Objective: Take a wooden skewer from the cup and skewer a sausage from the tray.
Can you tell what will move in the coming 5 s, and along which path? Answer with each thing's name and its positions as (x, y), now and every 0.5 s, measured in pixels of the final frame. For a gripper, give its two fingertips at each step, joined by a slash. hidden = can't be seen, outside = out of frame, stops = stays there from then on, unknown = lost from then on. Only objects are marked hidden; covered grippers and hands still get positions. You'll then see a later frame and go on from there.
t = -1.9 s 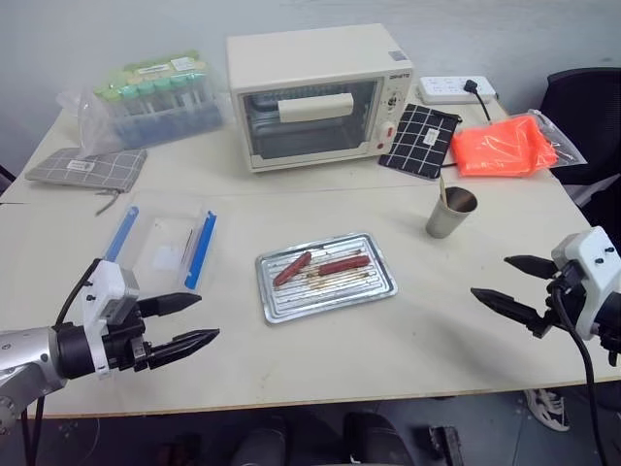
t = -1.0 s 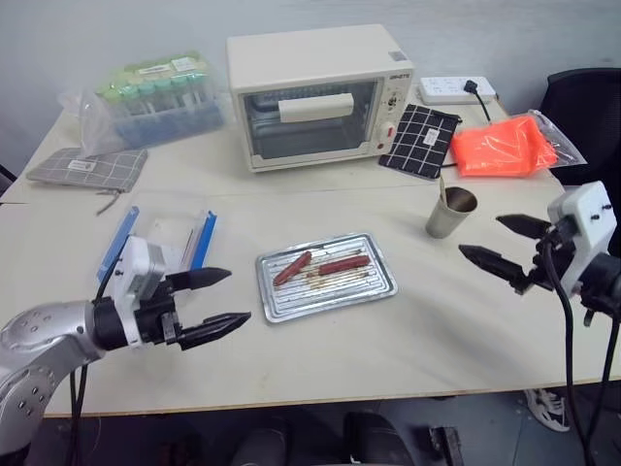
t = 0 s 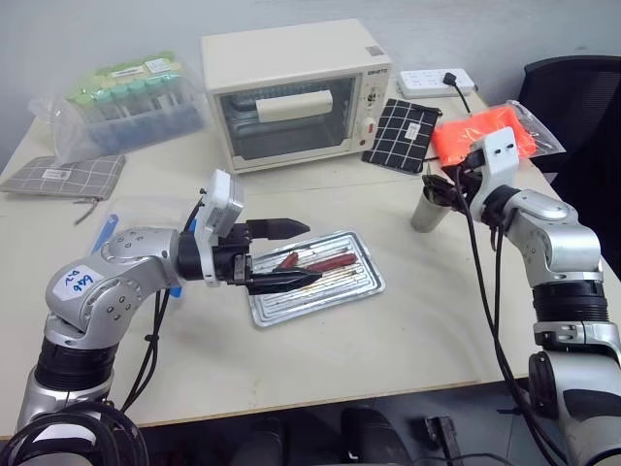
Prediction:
left gripper: (310, 228)/(323, 275) (312, 227)/(325, 275) (314, 225)/(327, 273) (316, 223)/(328, 271) (319, 222)/(330, 270) (319, 222)/(331, 269) (319, 220)/(331, 268) (318, 218)/(330, 267) (315, 217)/(327, 265) (314, 217)/(327, 264) (315, 212)/(327, 260)
right gripper: (441, 168)/(422, 177) (429, 174)/(418, 178) (428, 175)/(416, 179) (433, 181)/(420, 188) (436, 172)/(422, 178) (430, 175)/(417, 181) (427, 180)/(414, 186) (429, 175)/(416, 182) (426, 180)/(414, 186) (434, 172)/(421, 179) (431, 174)/(418, 181)

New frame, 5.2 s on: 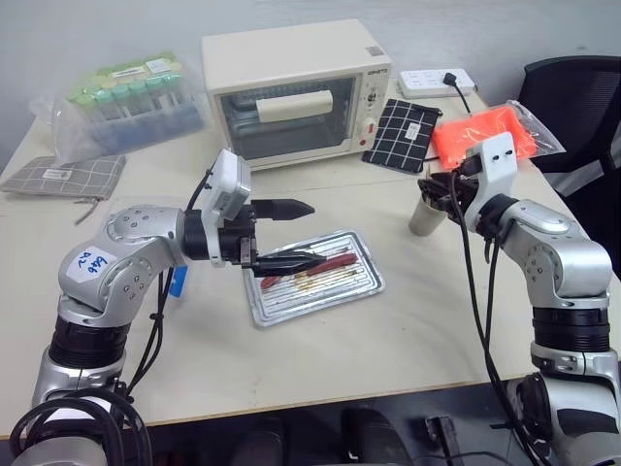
wooden skewer: (428, 196) (429, 196) (429, 194) (429, 194) (428, 194) (432, 175) (443, 110) (409, 150) (373, 173) (360, 181) (349, 186)
left gripper: (315, 210)/(327, 258) (315, 210)/(327, 258) (314, 210)/(326, 258) (313, 209)/(325, 257) (312, 210)/(325, 258) (312, 208)/(325, 256) (311, 197)/(331, 242) (324, 168)/(353, 205) (340, 167)/(369, 200) (338, 171)/(367, 198) (338, 175)/(364, 195)
right gripper: (430, 175)/(417, 182) (428, 180)/(415, 186) (428, 181)/(416, 186) (431, 175)/(419, 182) (428, 173)/(418, 178) (436, 148)/(432, 152) (474, 56)/(471, 62) (442, 110)/(439, 115) (405, 137)/(402, 143) (391, 147)/(387, 152) (379, 154)/(376, 160)

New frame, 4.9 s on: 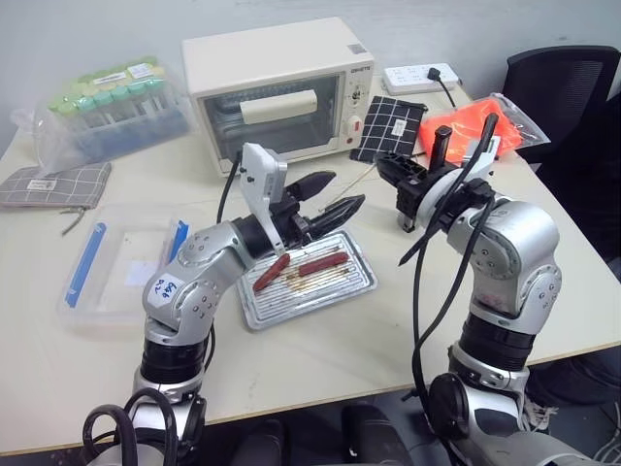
wooden skewer: (349, 186) (349, 186) (348, 184) (345, 179) (316, 184) (228, 246) (232, 253) (235, 249) (241, 244) (244, 248) (269, 254)
red sausage: (323, 264) (326, 263) (327, 263) (327, 263) (327, 263) (328, 263) (328, 263) (329, 263) (329, 263) (336, 264) (349, 239)
left gripper: (337, 174)/(366, 196) (342, 179)/(359, 191) (346, 181)/(358, 190) (340, 179)/(343, 182) (301, 188)/(304, 192) (217, 244)/(219, 250) (214, 252)/(216, 258) (217, 248)/(219, 254) (222, 243)/(224, 249) (225, 246)/(227, 252) (248, 251)/(250, 258)
right gripper: (379, 154)/(376, 160) (379, 154)/(376, 159) (378, 152)/(375, 158) (382, 148)/(377, 155) (387, 152)/(379, 166) (342, 219)/(337, 249) (326, 246)/(330, 273) (324, 255)/(326, 274) (326, 255)/(328, 271) (335, 256)/(335, 270) (351, 230)/(353, 247)

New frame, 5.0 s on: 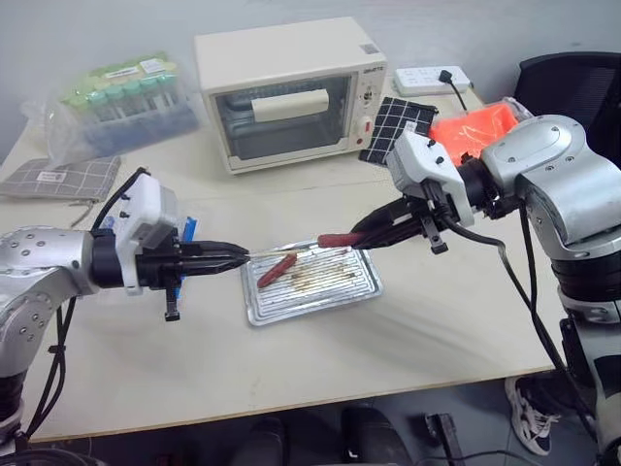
wooden skewer: (269, 254) (272, 246) (275, 244) (278, 244) (281, 243) (282, 242) (281, 244) (287, 243) (305, 244) (262, 249) (137, 223)
red sausage: (349, 239) (353, 239) (355, 240) (355, 242) (356, 243) (357, 241) (357, 240) (352, 240) (343, 242) (297, 238) (160, 200)
left gripper: (248, 251)/(250, 258) (251, 243)/(253, 249) (255, 240)/(257, 247) (259, 240)/(260, 247) (262, 239)/(264, 246) (263, 238)/(265, 245) (262, 240)/(264, 247) (268, 238)/(269, 246) (286, 239)/(287, 247) (242, 247)/(244, 253) (124, 237)/(128, 240)
right gripper: (351, 230)/(353, 247) (354, 231)/(356, 248) (355, 232)/(356, 248) (356, 234)/(357, 250) (357, 235)/(357, 250) (358, 233)/(358, 249) (358, 232)/(357, 248) (354, 233)/(353, 249) (345, 233)/(345, 250) (341, 215)/(346, 244) (326, 189)/(333, 235)

